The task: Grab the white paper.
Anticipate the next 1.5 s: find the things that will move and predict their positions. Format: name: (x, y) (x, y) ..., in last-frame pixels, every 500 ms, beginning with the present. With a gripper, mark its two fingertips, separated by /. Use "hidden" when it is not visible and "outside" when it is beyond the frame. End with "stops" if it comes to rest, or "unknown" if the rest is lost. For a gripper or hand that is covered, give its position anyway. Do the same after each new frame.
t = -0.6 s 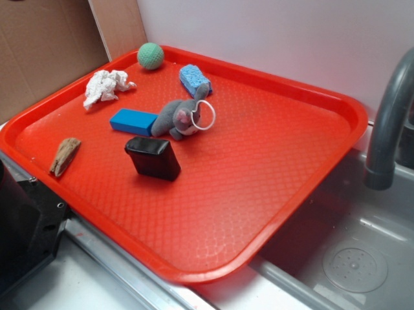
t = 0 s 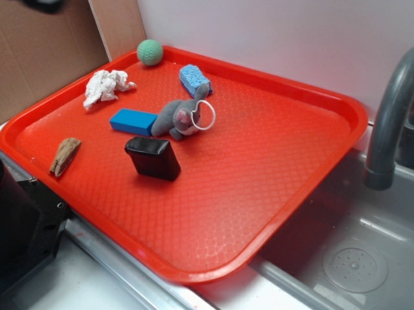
robot's right gripper: (19, 2)/(54, 12) (60, 38)/(103, 40) (59, 78)/(99, 70) (104, 98)/(141, 93)

